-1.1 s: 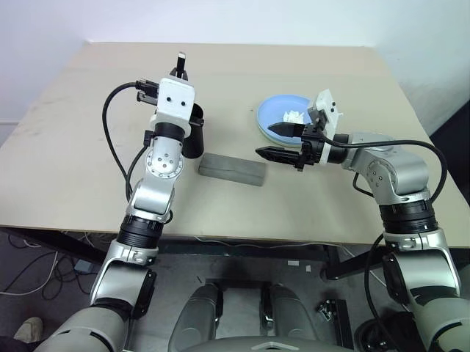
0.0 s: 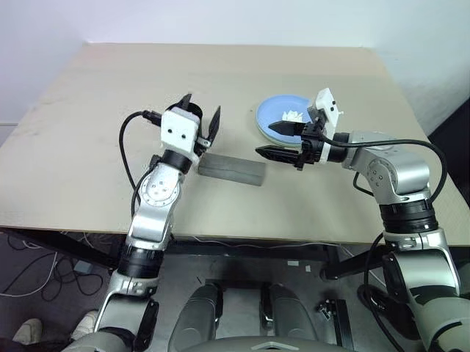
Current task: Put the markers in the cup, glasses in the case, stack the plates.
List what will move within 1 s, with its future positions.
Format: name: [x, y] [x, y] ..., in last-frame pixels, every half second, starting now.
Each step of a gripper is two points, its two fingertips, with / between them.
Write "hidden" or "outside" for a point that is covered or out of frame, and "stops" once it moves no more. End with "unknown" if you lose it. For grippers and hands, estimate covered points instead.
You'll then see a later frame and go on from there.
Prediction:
left gripper: [191, 93]/[220, 106] [192, 132]/[212, 151] [189, 158]/[203, 183]
right gripper: [268, 127]/[255, 150] [285, 133]/[272, 156] [297, 134]/[285, 158]

